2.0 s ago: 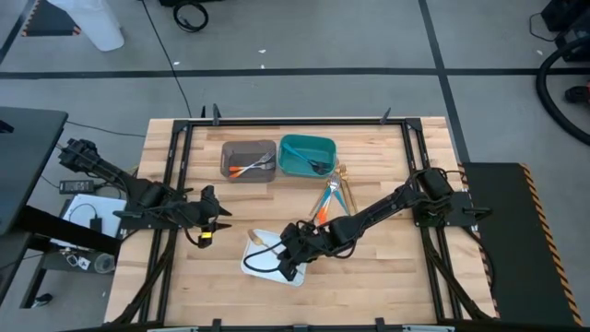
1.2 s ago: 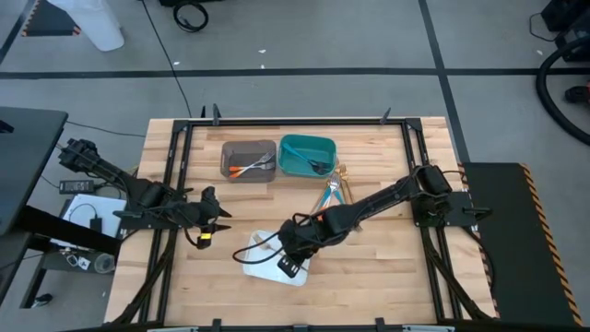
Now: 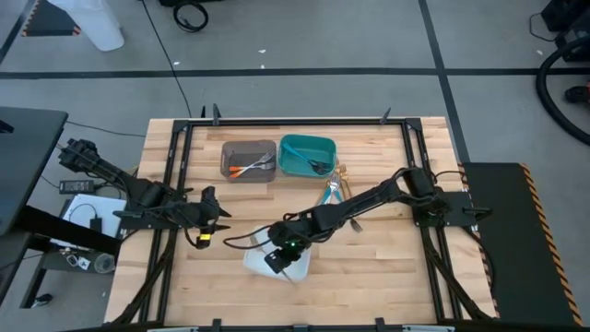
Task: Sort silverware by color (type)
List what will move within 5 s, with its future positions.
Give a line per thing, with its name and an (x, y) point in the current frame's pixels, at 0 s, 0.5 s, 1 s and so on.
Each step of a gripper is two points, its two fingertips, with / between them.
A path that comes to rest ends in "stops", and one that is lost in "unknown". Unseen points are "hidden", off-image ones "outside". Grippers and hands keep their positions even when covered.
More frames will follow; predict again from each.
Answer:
robot's left gripper: (231, 217)/(230, 228) (230, 218)/(230, 229) (231, 219)/(230, 230) (232, 219)/(231, 230) (234, 216)/(234, 227) (249, 225)/(248, 236) (265, 234)/(264, 245) (281, 240)/(278, 251) (286, 252)/(281, 262) stops
robot's right gripper: (276, 268)/(278, 267) (279, 262)/(281, 260) (286, 255)/(288, 253) (285, 256)/(289, 250) (287, 257)/(292, 250) (296, 250)/(300, 241) (305, 239)/(308, 230) (325, 233)/(327, 224) (331, 241)/(335, 232) (324, 243)/(329, 234) (323, 243)/(327, 234)

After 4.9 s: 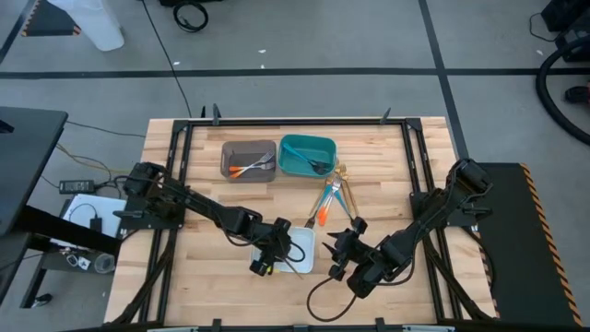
white tray: (282, 248) (282, 248) (280, 242) (277, 240) (274, 238) stops
gold fork: (281, 255) (283, 255) (279, 249) (277, 245) (276, 243) stops
robot's left gripper: (287, 252)/(282, 261) (285, 254)/(283, 259) (283, 250)/(282, 252) (283, 245)/(283, 247) (278, 237)/(278, 239) (278, 234)/(278, 240) (279, 235)/(279, 242) (280, 221)/(278, 229) (276, 220)/(275, 228) (286, 226)/(285, 234) (285, 232)/(285, 240)
robot's right gripper: (323, 242)/(328, 234) (322, 243)/(327, 235) (322, 243)/(326, 235) (322, 244)/(326, 235) (322, 244)/(326, 235) (322, 244)/(326, 235) (322, 245)/(326, 236) (328, 240)/(331, 232) (341, 230)/(343, 223) (345, 219)/(346, 213) (347, 212)/(347, 205)

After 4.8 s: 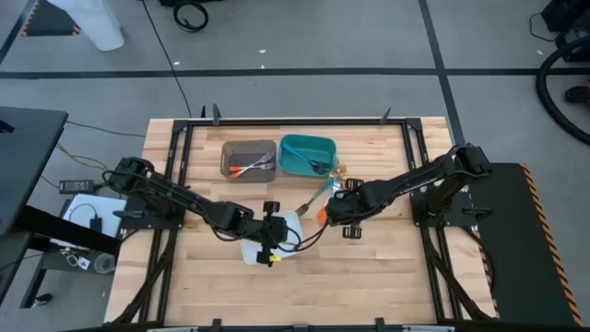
gold spoon: (348, 189) (348, 189) (348, 190) (349, 191) (351, 192) (362, 196) (358, 202) (342, 209) (329, 213) (323, 217) (320, 220)
teal-handled fork: (345, 207) (345, 207) (345, 207) (345, 207) (345, 207) (333, 214) stops
orange-handled fork: (329, 201) (329, 201) (329, 201) (329, 201) (329, 201) (326, 205) (323, 214) stops
orange-handled utensil: (328, 197) (328, 197) (328, 197) (328, 197) (328, 197) (326, 201) (321, 208) stops
robot's left gripper: (286, 231)/(285, 239) (279, 227)/(279, 235) (277, 216)/(276, 224) (277, 215)/(276, 223) (277, 215)/(277, 223) (277, 216)/(277, 224) (292, 215)/(292, 223) (298, 215)/(298, 223) (304, 214)/(303, 224) (308, 212)/(306, 225) (301, 210)/(297, 221)
robot's right gripper: (346, 214)/(346, 207) (350, 209)/(351, 202) (348, 193)/(352, 187) (347, 185)/(352, 179) (351, 187)/(354, 183) (353, 192)/(353, 192) (348, 199)/(349, 198) (331, 209)/(331, 209) (320, 210)/(320, 210) (313, 215)/(313, 215) (307, 218)/(308, 218)

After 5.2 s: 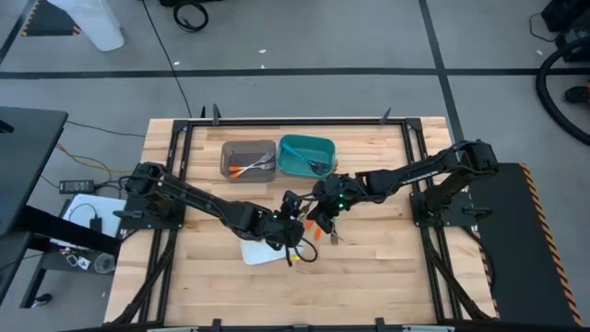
gold spoon: (320, 220) (318, 219) (313, 213) (295, 211) (277, 224) (275, 232) stops
robot's left gripper: (301, 211)/(297, 220) (299, 211)/(298, 213) (296, 212)/(295, 212) (282, 212)/(282, 213) (273, 227)/(273, 228) (267, 237)/(267, 237) (270, 238)/(270, 239) (262, 235)/(262, 236) (261, 234)/(262, 240) (281, 226)/(283, 234) (289, 228)/(290, 234)
robot's right gripper: (307, 218)/(308, 218) (307, 219)/(307, 218) (308, 219)/(308, 215) (313, 206)/(315, 198) (319, 193)/(321, 184) (321, 203)/(322, 193) (318, 217)/(319, 208) (317, 221)/(317, 212) stops

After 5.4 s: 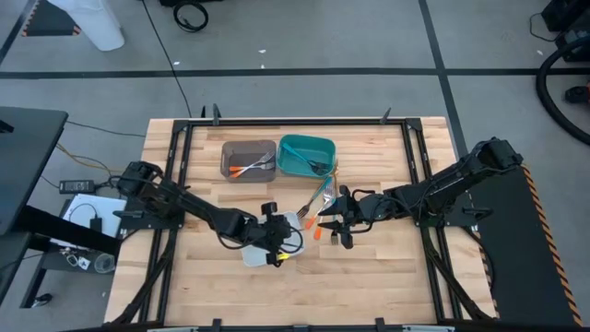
robot's left gripper: (289, 232)/(289, 234) (287, 235)/(287, 237) (285, 239)/(285, 241) (283, 239)/(282, 247) (283, 237)/(283, 246) (291, 221)/(291, 231) (294, 202)/(294, 211) (294, 187)/(293, 195) (300, 182)/(300, 191) (299, 180)/(298, 188) (298, 175)/(298, 183)
robot's right gripper: (318, 224)/(318, 215) (318, 226)/(318, 217) (319, 230)/(319, 221) (319, 230)/(319, 221) (322, 228)/(322, 219) (332, 217)/(334, 209) (336, 209)/(338, 201) (338, 197)/(342, 190) (336, 188)/(342, 183) (334, 181)/(340, 177) (334, 180)/(340, 176)

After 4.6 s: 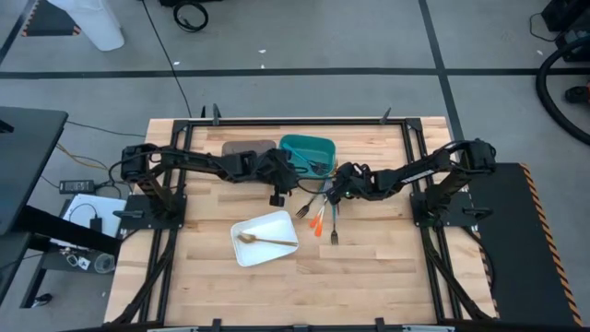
teal-handled fork: (334, 217) (334, 217) (334, 217) (334, 217) (336, 217) (339, 218) (341, 219) (348, 218) stops
robot's left gripper: (300, 179)/(299, 187) (298, 175)/(297, 184) (296, 184)/(294, 192) (286, 194)/(285, 202) (276, 196)/(275, 205) (271, 204)/(270, 213) (268, 211)/(267, 220) (264, 216)/(262, 225) (263, 216)/(262, 225) (262, 216)/(260, 225) (258, 214)/(256, 223)
robot's right gripper: (333, 182)/(340, 177) (333, 181)/(340, 177) (320, 193)/(325, 188) (323, 199)/(328, 194) (325, 203)/(329, 197) (323, 204)/(329, 198) (326, 210)/(328, 208) (323, 210)/(324, 209) (315, 207)/(317, 203) (312, 219)/(316, 212) (317, 218)/(318, 215)

